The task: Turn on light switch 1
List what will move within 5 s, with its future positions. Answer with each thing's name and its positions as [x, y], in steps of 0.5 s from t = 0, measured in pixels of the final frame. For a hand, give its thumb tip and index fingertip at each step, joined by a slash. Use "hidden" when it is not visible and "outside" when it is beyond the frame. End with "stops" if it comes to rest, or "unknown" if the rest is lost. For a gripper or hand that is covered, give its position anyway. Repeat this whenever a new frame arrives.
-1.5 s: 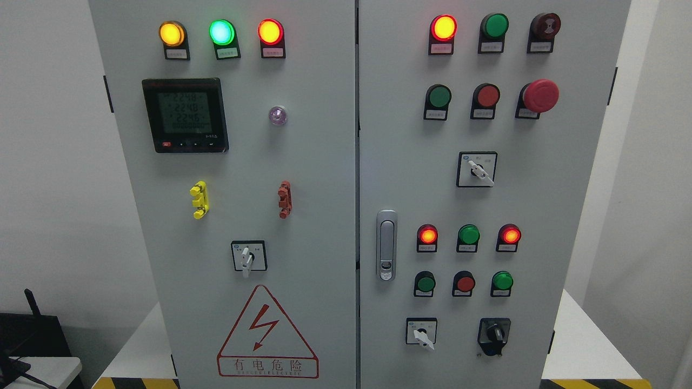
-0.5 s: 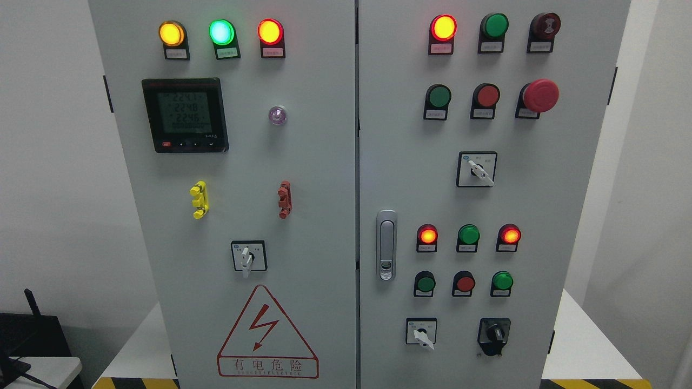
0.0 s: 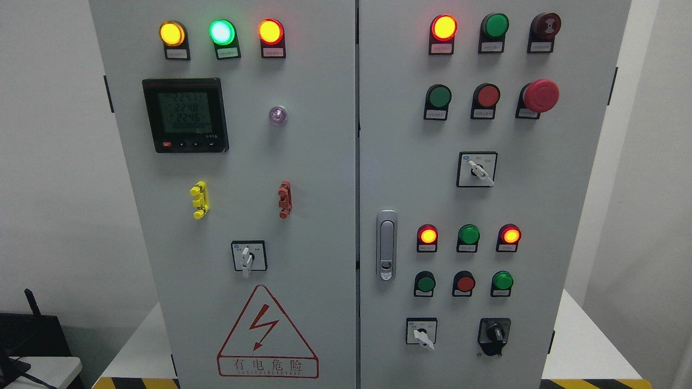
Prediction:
five-fingered robot hand: outside outside outside outside outside [90, 387]/[110, 376] [148, 358]/[175, 349] [197, 334]/[212, 335] [231, 317]/[230, 322] [239, 307]/[236, 315] [246, 295]/[238, 302]

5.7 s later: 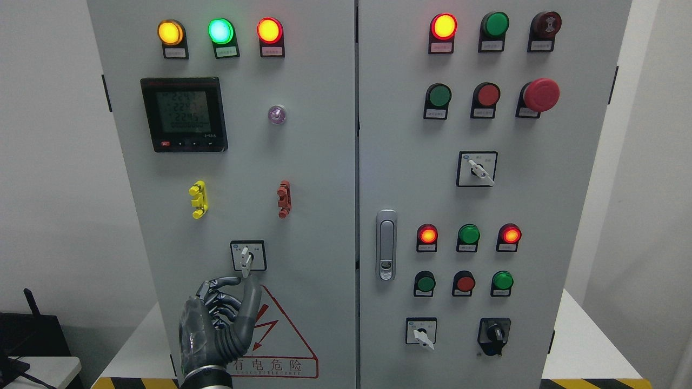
five-fingered robot hand: [254, 277]/[240, 280] [253, 270]/[241, 274] [253, 265]/[241, 271] [253, 261]/[242, 270] [253, 259]/[243, 269] [254, 257]/[243, 268] [253, 256]/[243, 268] stops

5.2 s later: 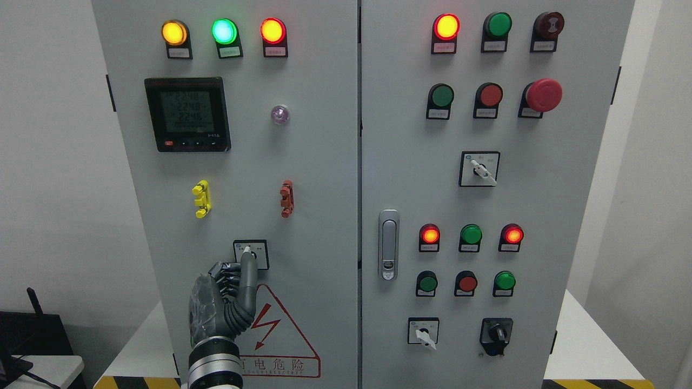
five-fingered robot hand: [249, 255]/[243, 267] [246, 254]/[243, 266] [242, 253]/[242, 264] [239, 254]/[239, 262] [236, 254]/[237, 262] [237, 251]/[238, 262] [239, 249]/[239, 263] [239, 252]/[237, 268] [237, 256]/[234, 272] [236, 266]/[247, 280] [226, 319]/[250, 319]

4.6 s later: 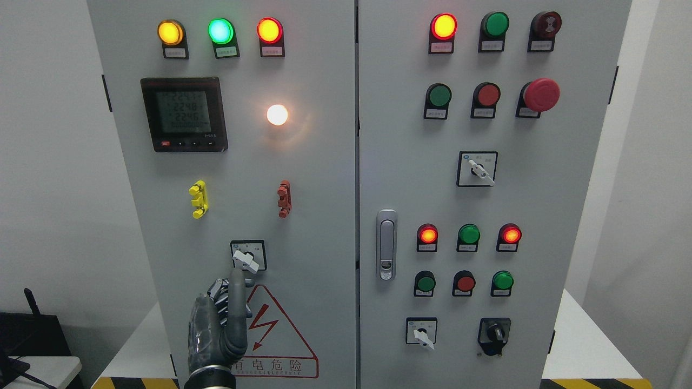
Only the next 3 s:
five-fingered robot hand: [237, 269]/[253, 282] [223, 333]/[249, 330] [210, 379]/[236, 363] outside outside outside outside

